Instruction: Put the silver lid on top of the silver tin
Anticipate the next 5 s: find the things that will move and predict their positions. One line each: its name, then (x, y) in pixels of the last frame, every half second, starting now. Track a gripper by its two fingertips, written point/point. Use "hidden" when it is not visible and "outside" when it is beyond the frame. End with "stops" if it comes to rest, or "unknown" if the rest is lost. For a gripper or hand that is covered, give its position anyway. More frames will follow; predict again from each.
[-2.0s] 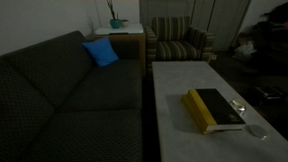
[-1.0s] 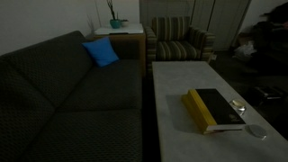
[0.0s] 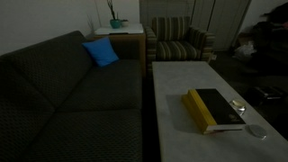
gripper: outside outside outside outside outside outside (286, 84)/outside (283, 106)/outside (283, 135)/(284, 144) (280, 136)/(279, 144) (275, 135)/(267, 141)

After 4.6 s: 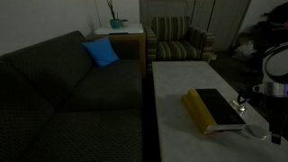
gripper: (279, 135)/(277, 143) (273, 135)/(264, 141) (267, 133)/(256, 138) (267, 132)/(256, 137) (266, 129)/(255, 134) (264, 129)/(255, 133) (259, 128)/(250, 132) (263, 134)/(249, 135) (266, 139)/(247, 136) (271, 142)/(247, 138) (273, 143)/(248, 138)

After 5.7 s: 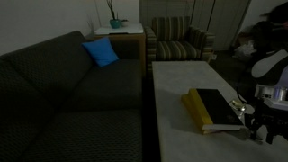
silver lid: (254, 135) (254, 134) (253, 133) (252, 131) (251, 129) stops
gripper: (268, 143)/(254, 140) (261, 141)/(259, 141) (260, 138)/(259, 138) (260, 137)/(259, 137) (254, 133)/(254, 133) (259, 136)/(247, 132) (281, 136)/(258, 135) (275, 128)/(257, 131) (271, 128)/(253, 130) (266, 126)/(246, 125) (265, 127)/(245, 125)

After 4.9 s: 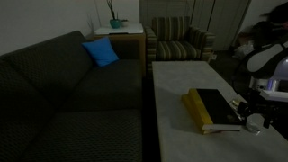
gripper: (265, 127)/(245, 125) (265, 127)/(245, 125) (266, 126)/(245, 124) (267, 125)/(246, 123) (266, 123)/(245, 122) (269, 122)/(251, 124) (263, 117)/(247, 122) (260, 114)/(244, 119) (262, 111)/(244, 116) (258, 108)/(240, 113) (255, 114)/(239, 118)

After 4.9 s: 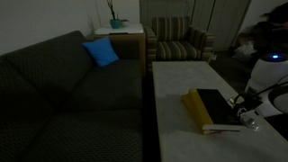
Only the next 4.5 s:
silver lid: (250, 123) (250, 124) (251, 124) (252, 124) (254, 123) (255, 122) (260, 120) (267, 118) (274, 115) (270, 108)
gripper: (254, 113)/(238, 117) (258, 119)/(242, 122) (260, 124)/(245, 126) (258, 125)/(245, 126) (259, 125)/(245, 125) (261, 124)/(246, 124) (265, 124)/(249, 124) (280, 123)/(262, 123) (286, 117)/(267, 116) (280, 110)/(262, 108)

